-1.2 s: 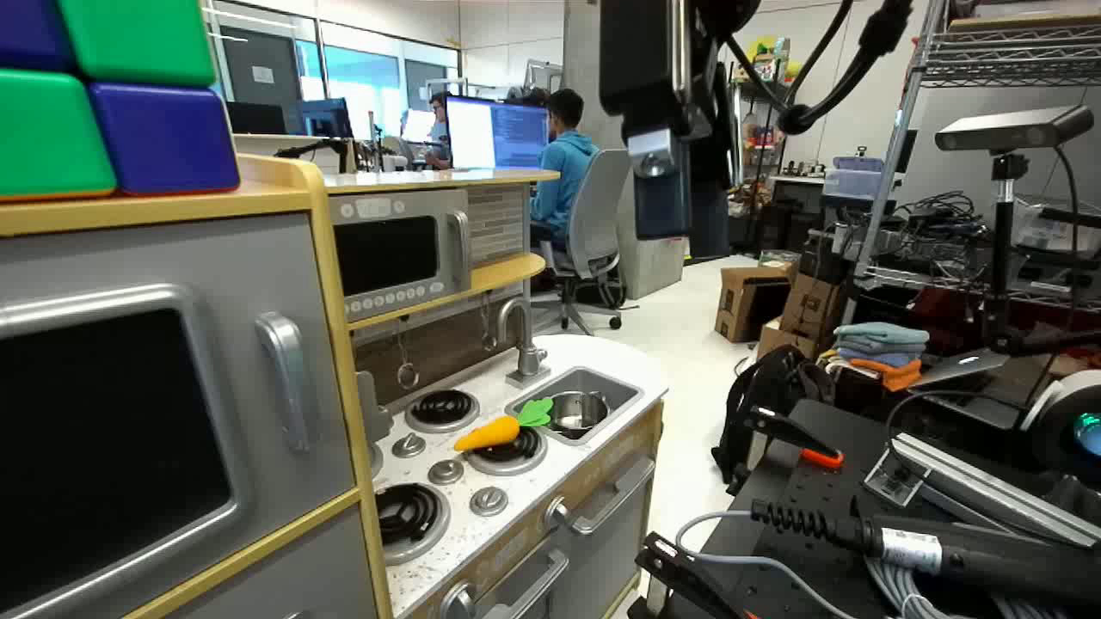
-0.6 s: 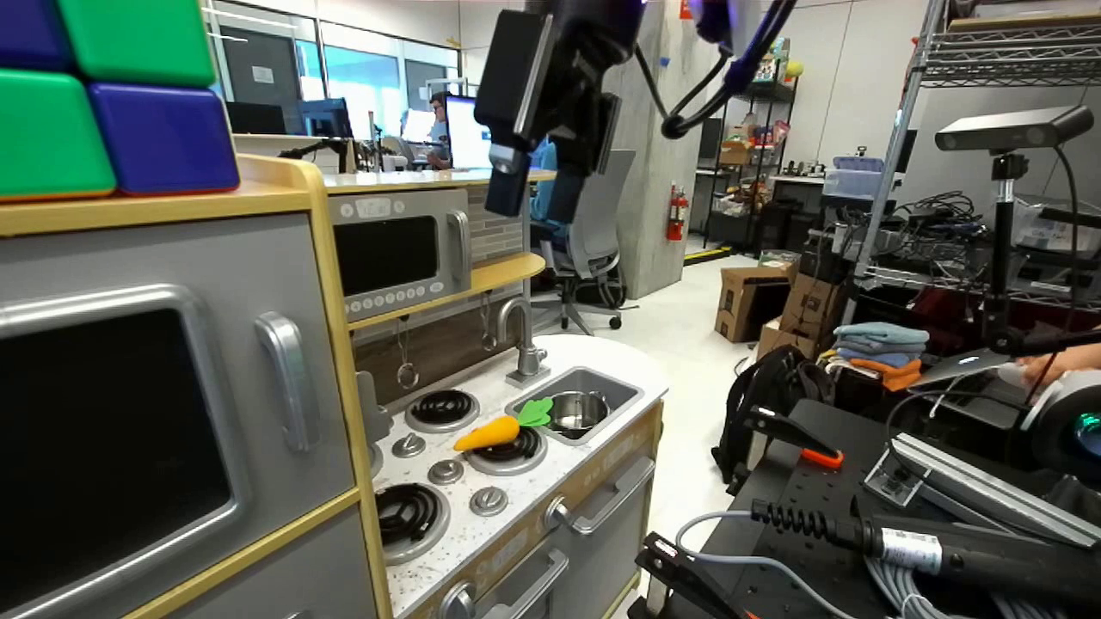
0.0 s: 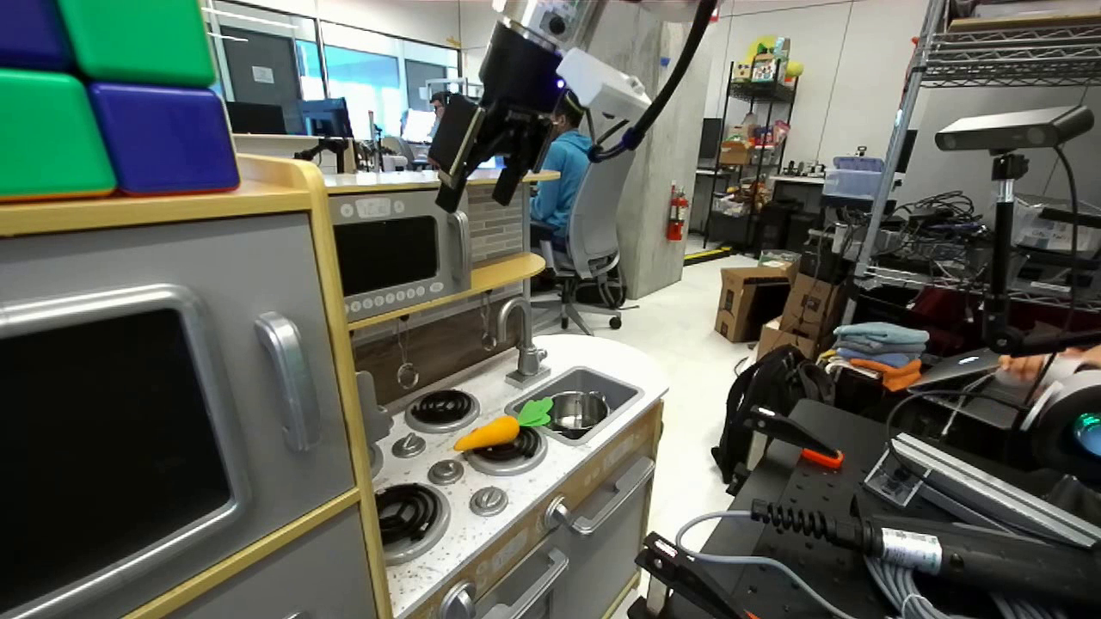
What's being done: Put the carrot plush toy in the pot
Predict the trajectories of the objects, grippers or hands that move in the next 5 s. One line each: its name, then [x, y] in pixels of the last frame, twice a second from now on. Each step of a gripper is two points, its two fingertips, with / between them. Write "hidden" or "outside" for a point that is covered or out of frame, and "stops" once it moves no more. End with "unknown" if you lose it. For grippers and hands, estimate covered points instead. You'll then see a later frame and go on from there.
gripper: [498, 202]/[449, 209] [494, 212]/[444, 219] [529, 276]/[486, 298] [506, 325]/[469, 354] [515, 330]/[483, 361] [497, 333]/[475, 365] [507, 325]/[497, 354] [525, 342]/[527, 376] [516, 354]/[516, 389] [518, 389]/[521, 424] [509, 406]/[512, 442]

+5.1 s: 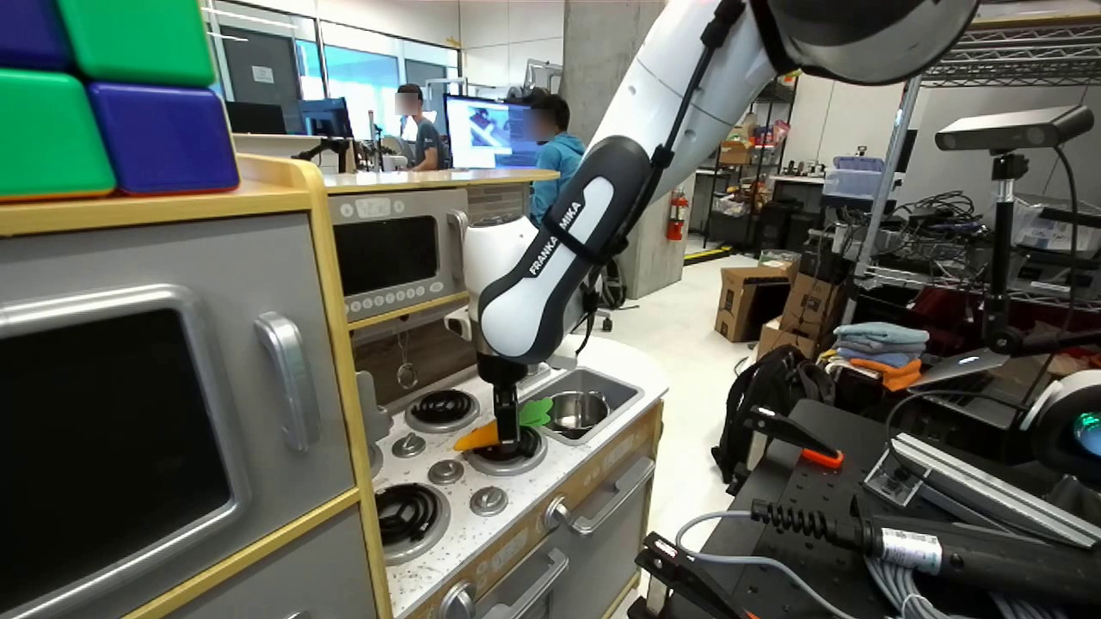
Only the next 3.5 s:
orange carrot plush toy: [504, 426] [504, 429] [507, 428] [529, 395] [563, 344] [580, 375] [588, 384] [578, 407]
gripper: [507, 411]/[510, 447] [498, 429]/[501, 460] [502, 441]/[501, 458] [512, 373]/[510, 378] [555, 349]/[552, 353] [573, 379]/[569, 383] [580, 381]/[573, 389] [573, 361]/[550, 384]

